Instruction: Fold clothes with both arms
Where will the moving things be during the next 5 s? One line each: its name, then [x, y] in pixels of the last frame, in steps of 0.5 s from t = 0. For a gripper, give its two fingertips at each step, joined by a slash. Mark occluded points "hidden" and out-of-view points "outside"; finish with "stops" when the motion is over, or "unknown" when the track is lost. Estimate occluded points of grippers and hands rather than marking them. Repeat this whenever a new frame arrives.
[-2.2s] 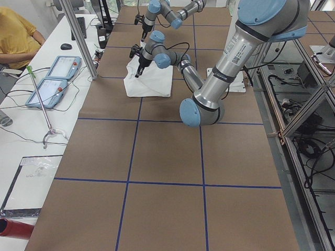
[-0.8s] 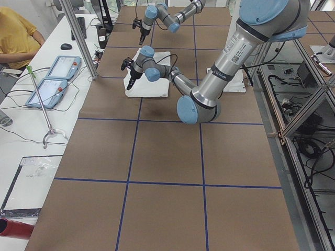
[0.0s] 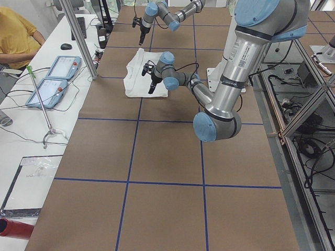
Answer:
white cloth: [148, 74] [148, 74] [147, 75] [145, 79] [143, 83] [136, 88] [132, 91] stops
robot's left gripper: [149, 93]/[153, 84] [164, 97]/[166, 88] [165, 96]/[166, 91] [163, 94]/[163, 94] [138, 105]/[138, 105] [113, 109]/[113, 109] [105, 108]/[105, 107] [105, 110]/[111, 102] stops
robot's right gripper: [141, 45]/[142, 38] [141, 45]/[142, 38] [141, 45]/[142, 38] [141, 45]/[143, 38] [142, 47]/[144, 39] [143, 48]/[144, 41] [146, 54]/[147, 48] [151, 65]/[155, 59] [156, 71]/[160, 66] [157, 73]/[161, 68] [157, 72]/[158, 71]

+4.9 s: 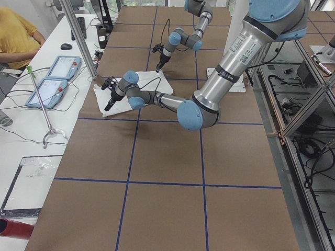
white cloth: [131, 92] [139, 88] [146, 84] [156, 79] stops
robot's right gripper: [157, 72]/[159, 70] [158, 70]/[158, 70] [167, 61]/[167, 60] [183, 63]/[183, 63] [182, 64]/[183, 60] [167, 64]/[169, 56] [160, 71]/[162, 62] [161, 73]/[162, 63] stops

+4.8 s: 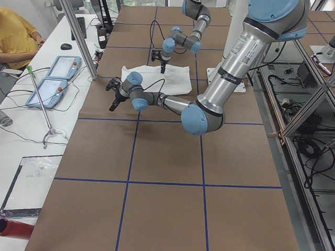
robot's left gripper: [111, 110]/[117, 101] [111, 110]/[117, 101] [111, 110]/[117, 101] [111, 110]/[117, 102] [111, 111]/[117, 102] [111, 111]/[117, 102] [113, 108]/[119, 99] [131, 103]/[136, 92] [166, 97]/[168, 86] [186, 93]/[184, 83] [190, 92]/[188, 83]
robot's right gripper: [162, 73]/[163, 63] [162, 73]/[162, 64] [162, 73]/[163, 64] [163, 71]/[163, 61] [165, 64]/[164, 54] [165, 58]/[164, 48] [165, 56]/[164, 47] [171, 50]/[170, 44] [177, 45]/[177, 42] [180, 48]/[182, 44] [181, 50]/[182, 46]

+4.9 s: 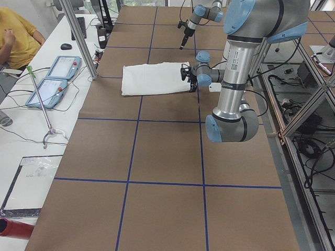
robot's left gripper: [190, 92]/[188, 82] [189, 91]/[187, 82] [188, 92]/[187, 83] [188, 91]/[187, 84] [187, 89]/[187, 85] [187, 87]/[187, 87] [187, 87]/[187, 87] [187, 86]/[187, 86] stops
robot's right gripper: [181, 50]/[182, 46] [180, 51]/[182, 46] [180, 51]/[182, 46] [181, 51]/[182, 47] [181, 51]/[183, 47] [183, 55]/[186, 52] [184, 66]/[189, 63] [184, 67]/[190, 64] [184, 67]/[189, 65] [184, 68]/[186, 67] [183, 66]/[184, 66]

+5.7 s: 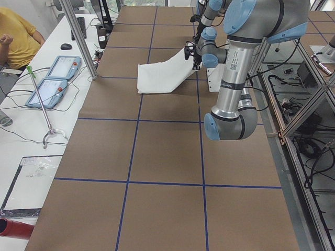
robot's left gripper: [195, 66]/[195, 66] [185, 67]/[185, 67] [167, 71]/[167, 70] [155, 78]/[155, 78] [150, 84]/[150, 84] [150, 87]/[151, 79] [152, 87]/[154, 78] [154, 91]/[156, 82] [146, 88]/[151, 80] [142, 89]/[148, 81] [142, 89]/[148, 81]
robot's right gripper: [196, 45]/[196, 44] [189, 50]/[190, 49] [176, 52]/[177, 52] [164, 53]/[164, 53] [156, 62]/[156, 62] [153, 64]/[156, 62] [153, 62]/[159, 57] [154, 61]/[159, 57] [154, 64]/[158, 58] [153, 67]/[157, 62] [154, 67]/[157, 64]

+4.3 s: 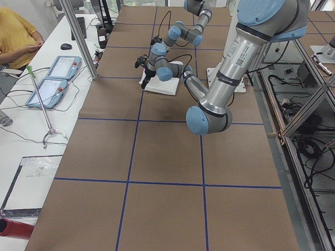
white cloth: [162, 78] [162, 78] [162, 78] [160, 76] [158, 75] [158, 75] [158, 75] [157, 74] [155, 73] [152, 72] [150, 72]
robot's left gripper: [143, 89]/[148, 80] [142, 89]/[148, 81] [142, 89]/[148, 81] [143, 91]/[148, 82] [143, 92]/[148, 83] [143, 92]/[148, 84] [143, 92]/[148, 83] [143, 92]/[148, 83] [143, 91]/[149, 83] [144, 91]/[150, 82] [144, 101]/[151, 92]
robot's right gripper: [152, 66]/[157, 61] [154, 67]/[157, 64] [154, 65]/[155, 65] [150, 64]/[151, 63] [145, 66]/[150, 62] [154, 72]/[157, 65] [159, 76]/[162, 68] [151, 72]/[153, 63] [141, 65]/[144, 57] [137, 59]/[140, 51] [144, 38]/[144, 31]

